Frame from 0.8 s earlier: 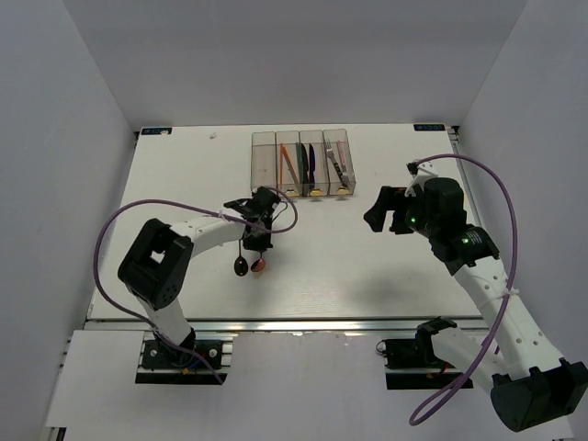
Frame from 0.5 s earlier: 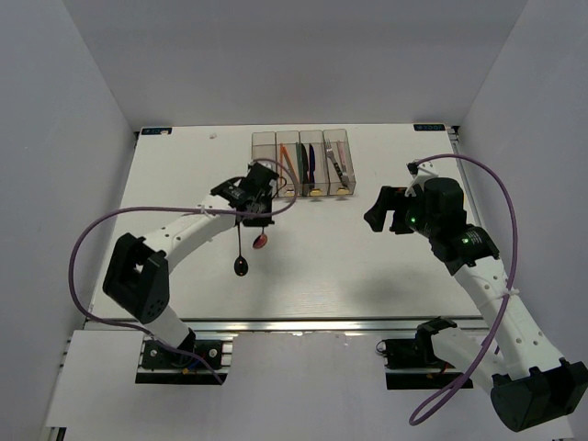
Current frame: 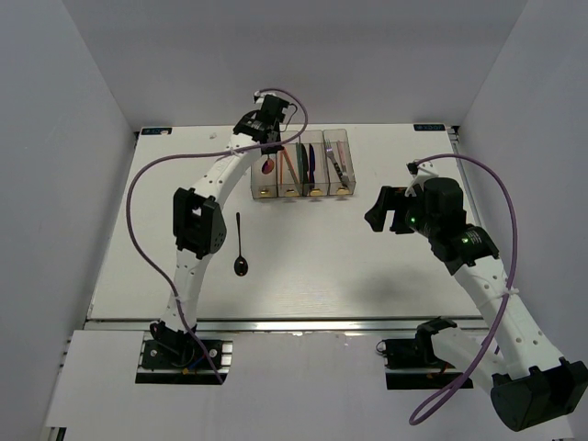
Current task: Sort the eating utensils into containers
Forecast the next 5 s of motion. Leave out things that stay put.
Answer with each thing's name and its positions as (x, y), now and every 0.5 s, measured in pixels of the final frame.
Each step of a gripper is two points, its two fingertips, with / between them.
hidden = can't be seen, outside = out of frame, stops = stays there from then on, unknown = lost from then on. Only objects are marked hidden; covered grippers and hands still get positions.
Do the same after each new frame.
iridescent spoon: (269, 150) (264, 166) stops
black spoon: (240, 245) (240, 245) (240, 245) (240, 245) (242, 247) (257, 196) (270, 160) (261, 153) (264, 153) stops
robot's left gripper: (267, 150)/(267, 150) (253, 159)/(267, 159) (225, 206)/(247, 204) (225, 239)/(241, 236) (244, 241)/(244, 241) (250, 197)/(250, 197) (276, 144)/(276, 144) (259, 146)/(259, 146) (254, 149)/(268, 149) (220, 162)/(249, 156) (250, 139)/(264, 137)

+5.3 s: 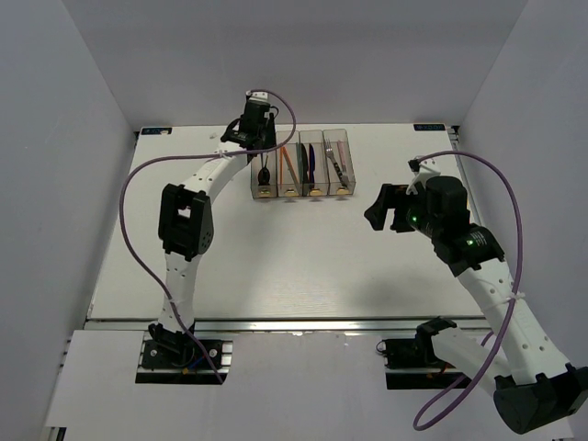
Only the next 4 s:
black spoon: (266, 157) (266, 157) (266, 157) (266, 158) (266, 159) (267, 162) (267, 166) stops
robot's left gripper: (256, 142)/(270, 142) (259, 146)/(269, 146) (262, 155)/(267, 155) (264, 157)/(266, 157) (264, 160)/(265, 160) (265, 164)/(265, 164) (265, 168)/(270, 168) (253, 162)/(274, 160) (185, 173)/(216, 160)
robot's right gripper: (366, 212)/(395, 210) (362, 215)/(390, 213) (360, 215)/(387, 213) (359, 214)/(386, 212) (359, 214)/(386, 212) (359, 216)/(386, 214) (359, 216)/(386, 214) (359, 216)/(386, 214) (387, 204)/(420, 203)

